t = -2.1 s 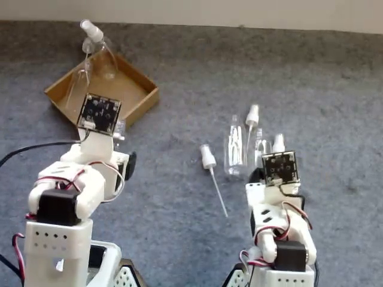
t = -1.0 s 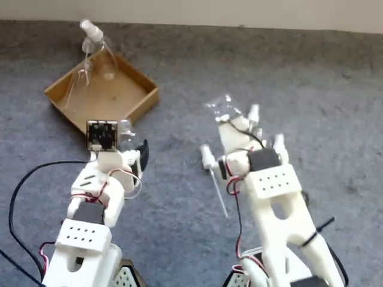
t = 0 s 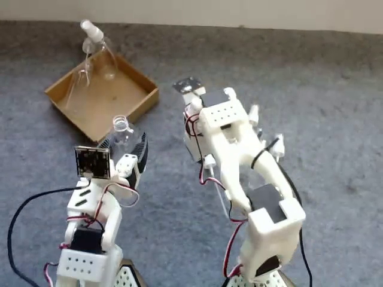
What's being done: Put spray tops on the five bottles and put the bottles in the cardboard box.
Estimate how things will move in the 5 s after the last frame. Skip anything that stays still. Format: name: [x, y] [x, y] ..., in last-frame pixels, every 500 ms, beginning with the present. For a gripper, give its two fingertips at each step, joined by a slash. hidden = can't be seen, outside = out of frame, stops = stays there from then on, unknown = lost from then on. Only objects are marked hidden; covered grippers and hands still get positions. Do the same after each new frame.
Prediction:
clear plastic bottle: [124, 145] [126, 151] [128, 152] [129, 153] [129, 154] [137, 158] [155, 163] [181, 177] [194, 186] stops
white spray top with tube: [212, 172] [212, 172] [213, 171] [214, 170] [214, 158] [215, 127] [214, 111] [224, 112] [241, 125] [256, 145] [230, 131]
left gripper: [108, 138]/[145, 133] [109, 143]/[145, 139] [112, 145]/[148, 141] [114, 145]/[150, 142] [114, 146]/[150, 143] [123, 150]/[160, 149] [143, 153]/[180, 156] [170, 163]/[206, 176] [184, 169]/[218, 188] stops
right gripper: [199, 159]/[218, 151] [197, 163]/[218, 154] [199, 165]/[217, 157] [201, 164]/[215, 158] [202, 151]/[214, 147] [204, 113]/[217, 110] [204, 91]/[222, 88] [212, 91]/[237, 87] [227, 105]/[258, 100] [243, 128]/[276, 124] [221, 114]/[250, 109]

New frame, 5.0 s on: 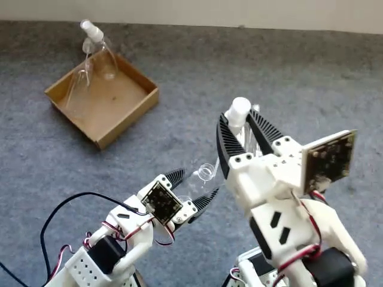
clear plastic bottle: [194, 186] [194, 186] [194, 186] [194, 186] [194, 186] [191, 184] [170, 166] [150, 148] [134, 132] [152, 129] [170, 125]
white spray top with tube: [230, 132] [229, 128] [234, 129] [229, 133] [221, 145] [204, 170] [178, 151] [151, 131] [131, 114] [146, 107] [161, 99]
left gripper: [184, 169]/[218, 188] [184, 169]/[218, 188] [184, 169]/[218, 188] [184, 169]/[218, 188] [184, 169]/[218, 188] [181, 166]/[216, 185] [157, 148]/[195, 161] [133, 130]/[175, 136] [115, 114]/[159, 114] [132, 111]/[174, 109] [149, 108]/[189, 104]
right gripper: [221, 114]/[250, 109] [219, 110]/[248, 107] [226, 112]/[256, 109] [221, 115]/[250, 112] [213, 130]/[241, 124] [198, 158]/[225, 145] [199, 159]/[218, 149] [199, 159]/[212, 153] [198, 159]/[205, 157] [186, 156]/[192, 153] [174, 153]/[180, 150]

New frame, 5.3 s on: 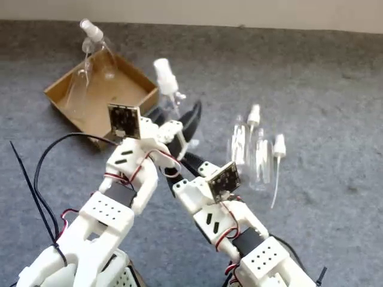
clear plastic bottle: [182, 123] [184, 127] [181, 128] [182, 129] [169, 125] [142, 111] [130, 94] [131, 87] [131, 84] [132, 86] [131, 88]
white spray top with tube: [172, 94] [175, 101] [170, 107] [168, 109] [154, 106] [129, 89] [119, 71] [123, 65] [127, 63] [129, 67] [129, 69]
left gripper: [160, 106]/[199, 100] [162, 113]/[202, 108] [158, 117]/[199, 111] [158, 118]/[199, 112] [144, 116]/[185, 109] [117, 102]/[157, 93] [107, 84]/[143, 75] [110, 74]/[144, 68] [112, 69]/[144, 64] [114, 69]/[145, 65] [113, 71]/[144, 67]
right gripper: [166, 151]/[172, 148] [171, 150]/[177, 147] [171, 150]/[177, 148] [173, 148]/[178, 146] [180, 147]/[185, 145] [193, 143]/[197, 141] stops

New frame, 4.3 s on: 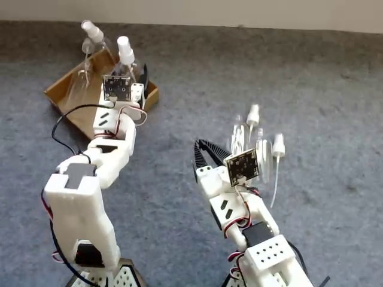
white spray top with tube: [129, 66] [129, 68] [128, 70] [128, 71] [128, 71] [128, 71] [128, 72] stops
left gripper: [114, 68]/[145, 64] [113, 70]/[145, 66] [113, 73]/[144, 68] [113, 74]/[144, 69] [112, 74]/[144, 70] [110, 74]/[146, 70] [108, 75]/[147, 71] [105, 78]/[147, 75] [105, 78]/[147, 76] stops

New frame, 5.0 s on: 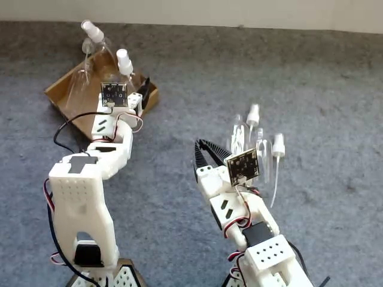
left gripper: [102, 80]/[149, 77] [101, 81]/[148, 79] [99, 83]/[147, 82] [97, 87]/[145, 87] [94, 92]/[143, 93] [89, 100]/[141, 101] [82, 118]/[138, 121] [67, 142]/[129, 143] [56, 160]/[123, 161] [52, 170]/[121, 170] [76, 165]/[138, 174]
right gripper: [196, 142]/[200, 140] [196, 142]/[200, 140] [196, 142]/[200, 140] [196, 142]/[200, 140] [196, 142]/[200, 140] [197, 141]/[201, 139] [202, 139]/[206, 137] [219, 136]/[223, 134] [250, 134]/[255, 133] [298, 135]/[303, 135] [314, 157]/[319, 159]

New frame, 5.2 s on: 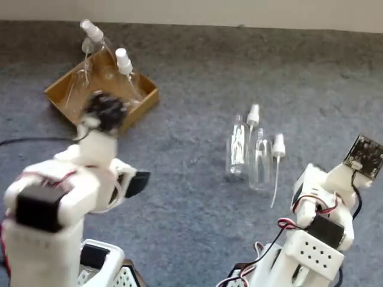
clear plastic bottle: [238, 147] [238, 147] [238, 147] [238, 147] [238, 147] [238, 148] [237, 148] [235, 147] [233, 146] [206, 135] [179, 117]
white spray top with tube: [251, 129] [251, 129] [251, 129] hidden hidden [252, 129] [251, 129] [248, 128] [244, 127] [227, 123] [226, 121]
left gripper: [93, 159]/[150, 173] [159, 153]/[200, 176] [195, 135]/[229, 151] [226, 139]/[264, 148] [227, 139]/[266, 144] [224, 138]/[263, 141] [224, 144]/[256, 146] [224, 147]/[251, 149] [223, 145]/[247, 147] [199, 130]/[218, 140] [178, 115]/[200, 122]
right gripper: [311, 172]/[316, 174] [305, 193]/[310, 195] [313, 190]/[318, 193] [313, 190]/[318, 193] [312, 188]/[317, 191] [311, 188]/[316, 190] [311, 188]/[315, 190] [310, 188]/[315, 190] [309, 188]/[314, 191] [306, 192]/[311, 194] [306, 192]/[311, 194]

